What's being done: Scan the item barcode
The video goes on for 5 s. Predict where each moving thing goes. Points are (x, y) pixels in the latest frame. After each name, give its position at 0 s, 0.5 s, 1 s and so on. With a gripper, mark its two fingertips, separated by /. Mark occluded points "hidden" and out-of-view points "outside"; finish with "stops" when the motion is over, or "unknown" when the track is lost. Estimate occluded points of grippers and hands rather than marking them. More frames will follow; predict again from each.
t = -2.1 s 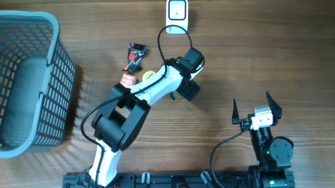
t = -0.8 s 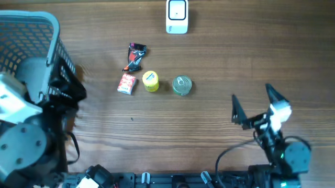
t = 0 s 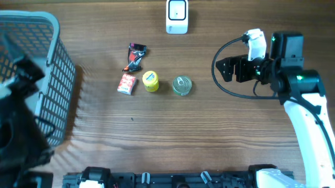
robot's left gripper: outside/(3, 35) outside/(29, 70) outside/(14, 68) outside/(30, 71) outside/(37, 74) outside/(39, 75) outside/(42, 77) (1, 96)/(45, 79) (2, 96)/(45, 79) (2, 97)/(45, 79) (4, 98)/(48, 81)
robot's right gripper: (217, 64)/(241, 59) (206, 65)/(228, 56) (182, 77)/(204, 64) (178, 82)/(199, 71) (171, 87)/(192, 79) (170, 86)/(191, 80) (175, 91)/(195, 84) (176, 93)/(195, 83) (176, 90)/(194, 80) (174, 91)/(191, 82) (177, 92)/(192, 86)

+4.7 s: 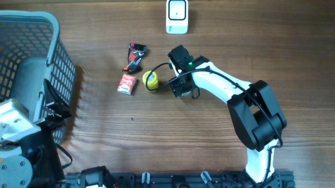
green tin can: (183, 86) (184, 92) (175, 110) (180, 97) (184, 84) hidden hidden hidden hidden (171, 7) hidden
robot's left gripper: (2, 97)/(45, 79) (9, 100)/(50, 83) (17, 105)/(55, 88) (21, 109)/(57, 90) (22, 109)/(57, 90) (23, 111)/(58, 92) (25, 113)/(60, 94) (26, 113)/(60, 95) (27, 115)/(62, 96) (28, 116)/(63, 98) (30, 118)/(64, 100)
robot's right gripper: (176, 91)/(191, 84) (176, 97)/(192, 92) (164, 112)/(181, 113) (160, 116)/(176, 121) (166, 100)/(181, 103) (173, 43)/(188, 41) (171, 12)/(187, 5) (167, 3)/outside (161, 13)/(175, 3) (165, 10)/(181, 3) (170, 7)/outside

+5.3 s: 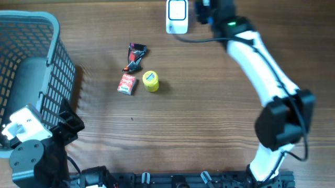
yellow gum bottle: (151, 81) (151, 81) (151, 81) (151, 81) (151, 81) (151, 81) (151, 81) hidden hidden hidden (167, 76)
robot's left gripper: (30, 118)/(64, 100) (32, 117)/(67, 99) (33, 117)/(67, 100) (33, 117)/(67, 100) (34, 118)/(67, 100) (36, 120)/(68, 102) (36, 120)/(68, 102) stops
robot's right gripper: (205, 4)/outside (312, 44)/(332, 54) (306, 70)/(320, 82) (304, 76)/(324, 91) (279, 16)/(305, 28) (156, 84)/(171, 64) (145, 93)/(151, 69) (144, 92)/(148, 69) (144, 84)/(149, 72) (153, 79)/(167, 72) (159, 79)/(182, 74)

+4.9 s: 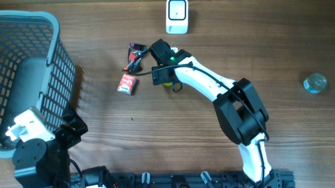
yellow gum bottle: (167, 76) (167, 76) (167, 76) (167, 76) (167, 76) (169, 76) (171, 76) (171, 77) (173, 77) (172, 82) (169, 85)
robot's right gripper: (159, 78)/(182, 75) (155, 81)/(175, 67) (154, 82)/(173, 70) (154, 64)/(177, 58) (155, 77)/(177, 70) (161, 77)/(176, 73) (165, 83)/(179, 75) (165, 86)/(178, 77) (166, 84)/(177, 76) (172, 89)/(184, 83) (158, 87)/(171, 91)

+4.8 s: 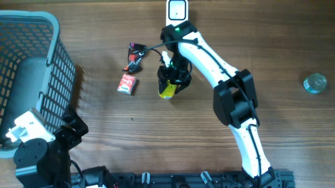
yellow gum bottle: (169, 88) (170, 80) (173, 63) hidden (179, 2) hidden (172, 2) (172, 4) (185, 2) hidden hidden
robot's right gripper: (161, 93)/(174, 93) (160, 82)/(172, 88) (165, 64)/(177, 66) (169, 14)/(182, 10) (173, 1)/outside outside (168, 7)/(180, 2) (167, 11)/(178, 5) (179, 12)/(191, 6) (280, 12)/(296, 17) (307, 65)/(319, 76)

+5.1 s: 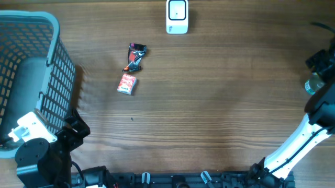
robot's left gripper: (42, 126)/(73, 108) (43, 125)/(73, 107) (49, 124)/(79, 108) (56, 110)/(84, 94) (113, 67)/(138, 66) (115, 46)/(139, 49) (122, 55)/(138, 58) (129, 57)/(139, 60) (129, 55)/(138, 57) (132, 53)/(135, 54) (140, 56)/(140, 56)
robot's right gripper: (311, 67)/(323, 79) (302, 35)/(322, 54) (164, 48)/(189, 50) (165, 52)/(189, 56) (240, 36)/(263, 46) stops

